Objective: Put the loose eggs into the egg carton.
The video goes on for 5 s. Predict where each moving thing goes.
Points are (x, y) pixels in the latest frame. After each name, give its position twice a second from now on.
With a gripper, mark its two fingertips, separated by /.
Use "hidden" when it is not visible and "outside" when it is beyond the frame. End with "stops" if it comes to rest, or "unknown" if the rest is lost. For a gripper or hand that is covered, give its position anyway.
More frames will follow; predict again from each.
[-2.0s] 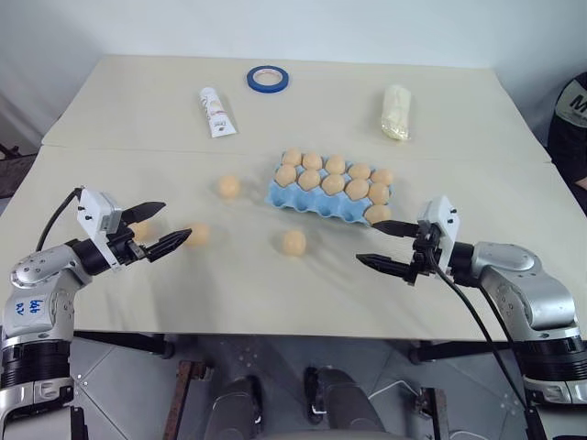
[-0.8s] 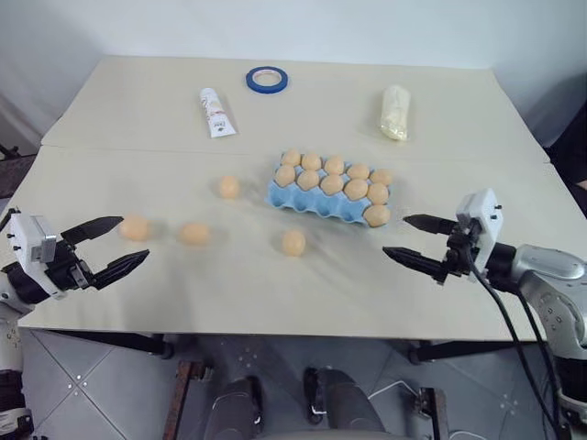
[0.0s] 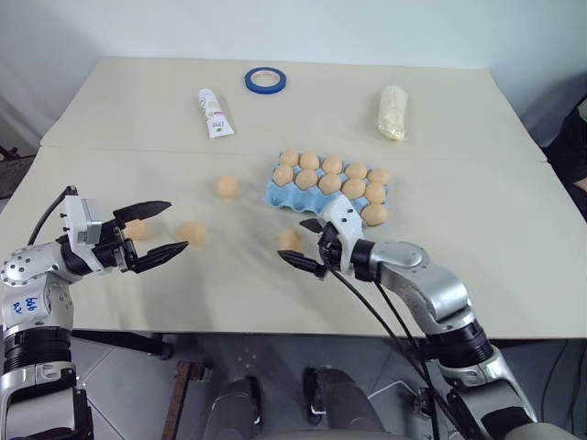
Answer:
brown egg: (291, 242) (287, 242) (308, 212) (351, 193) (347, 206) (349, 208) (351, 209) (355, 210) stops
brown egg: (192, 234) (192, 234) (194, 233) (191, 234) (192, 234) (194, 233) (196, 233) (199, 233) (200, 232) (211, 232) (228, 203)
brown egg: (227, 187) (227, 187) (228, 186) (226, 186) (227, 186) (229, 186) (232, 187) (235, 186) stops
brown egg: (134, 228) (134, 228) (135, 227) (133, 228) (134, 228) (136, 227) (138, 227) (142, 225) (143, 225) (144, 225) (148, 223)
left gripper: (172, 203)/(189, 243) (172, 202)/(190, 241) (172, 204)/(191, 244) (172, 198)/(193, 237) (169, 194)/(191, 233) (131, 199)/(161, 234) (105, 210)/(144, 238) (163, 193)/(204, 215) (188, 210)/(227, 220) (204, 222)/(226, 227) (220, 195)/(240, 203)
right gripper: (299, 223)/(277, 252) (292, 229)/(271, 252) (316, 202)/(293, 216) (360, 184)/(338, 196) (359, 186)/(331, 213) (370, 211)/(354, 246) (383, 241)/(377, 281) (384, 233)/(377, 272) (386, 231)/(378, 269) stops

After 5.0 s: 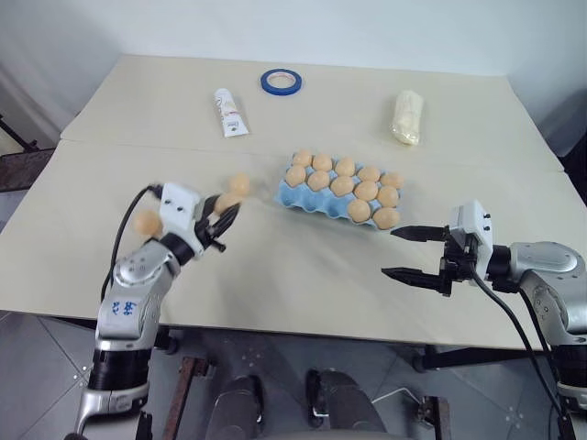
brown egg: (228, 203) (310, 163) (326, 181) (336, 187) (335, 200) stops
left gripper: (220, 195)/(240, 203) (309, 149)/(322, 167) (326, 168)/(338, 185) (335, 175)/(347, 192) (336, 175)/(352, 203) (316, 127)/(333, 166) (195, 155)/(227, 183) (184, 158)/(219, 179) (194, 151)/(228, 168) (225, 151)/(255, 167) (234, 170)/(265, 186)
right gripper: (390, 233)/(381, 269) (393, 232)/(381, 269) (397, 237)/(382, 275) (408, 229)/(388, 265) (419, 225)/(394, 258) (418, 220)/(395, 255) (420, 218)/(402, 251) (415, 219)/(397, 253) stops

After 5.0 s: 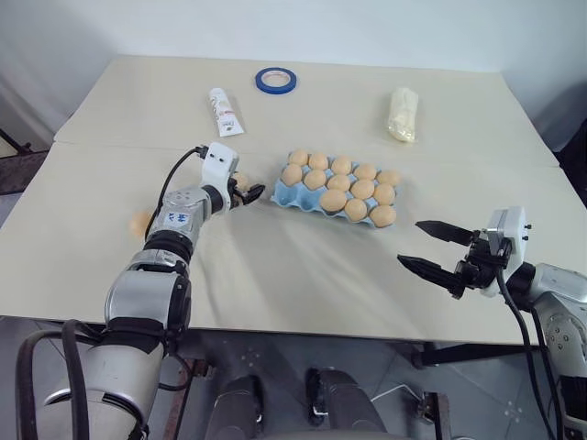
brown egg: (238, 184) (266, 183) (303, 176) (306, 192) (306, 197) (309, 197) stops
brown egg: (143, 225) (143, 225) (143, 225) (143, 225) (141, 225) (145, 223) (147, 223) (146, 224) (141, 225) (213, 193) (276, 167)
left gripper: (234, 170)/(265, 186) (266, 171)/(285, 182) (306, 164)/(322, 179) (312, 168)/(332, 191) (280, 134)/(304, 165) (154, 174)/(193, 196) (89, 225)/(135, 230) (100, 203)/(143, 204) (131, 216)/(168, 216) (207, 182)/(237, 189) (272, 155)/(296, 168)
right gripper: (415, 224)/(397, 257) (416, 227)/(397, 260) (416, 233)/(396, 264) (422, 234)/(401, 264) (421, 234)/(401, 266) (413, 230)/(396, 262) (406, 228)/(390, 260) (405, 224)/(388, 256) (406, 227)/(390, 259) (412, 228)/(394, 260) (418, 233)/(398, 266)

